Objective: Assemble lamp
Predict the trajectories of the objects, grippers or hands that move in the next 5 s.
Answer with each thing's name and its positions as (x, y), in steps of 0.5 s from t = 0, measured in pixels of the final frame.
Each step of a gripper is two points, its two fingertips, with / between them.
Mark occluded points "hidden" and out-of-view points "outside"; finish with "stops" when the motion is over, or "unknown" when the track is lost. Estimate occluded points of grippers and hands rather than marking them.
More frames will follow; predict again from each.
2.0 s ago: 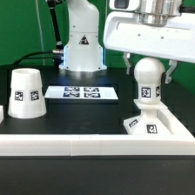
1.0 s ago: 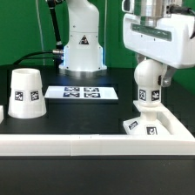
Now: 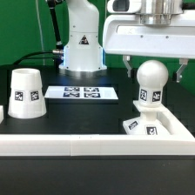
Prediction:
gripper: (136, 78)/(172, 81) (136, 81)/(171, 80) (139, 83)/(165, 79) (145, 84)/(158, 79) (156, 85)/(150, 79) (160, 85)/(145, 79) (157, 85)/(146, 80) (146, 84)/(148, 81) (140, 83)/(156, 82) (138, 82)/(161, 83) (136, 81)/(165, 83)

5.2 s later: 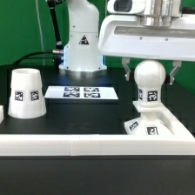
white lamp bulb: (150, 83) (149, 83) (149, 83) (147, 83) (141, 84) stops
white lamp base: (149, 124) (146, 124) (143, 123) (140, 124) (137, 126) stops
gripper: (134, 81)/(164, 83) (135, 80)/(164, 84) (140, 80)/(163, 85) (140, 80)/(164, 86) (144, 76)/(173, 80) (137, 81)/(165, 84) (119, 78)/(151, 80) (108, 78)/(141, 80) (61, 72)/(93, 73) (40, 71)/(73, 72) (23, 63)/(56, 64)

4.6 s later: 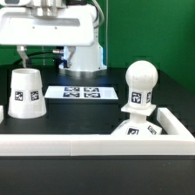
white lamp shade: (27, 94) (27, 94) (27, 94) (27, 94) (29, 93) (48, 89) (73, 67) (78, 62) (103, 44) (133, 31) (139, 59)
gripper: (33, 69)/(65, 70) (22, 65)/(54, 66) (23, 76)/(54, 78) (28, 80)/(49, 82) (39, 82)/(42, 82) (57, 81)/(59, 81) (91, 52)/(93, 52) (93, 48)/(95, 48) (117, 28)/(119, 28) (148, 14)/(151, 14) (160, 43)/(163, 42)

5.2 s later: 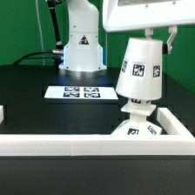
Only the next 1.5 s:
white lamp bulb: (141, 84) (140, 85) (126, 84) (124, 84)
white lamp base: (137, 126) (135, 126) (122, 125) (121, 125)
white lamp shade: (141, 70) (140, 79) (125, 82) (124, 87)
gripper: (160, 54)/(162, 53) (158, 63)/(161, 63) (144, 62)/(168, 61) (141, 53)/(180, 53)

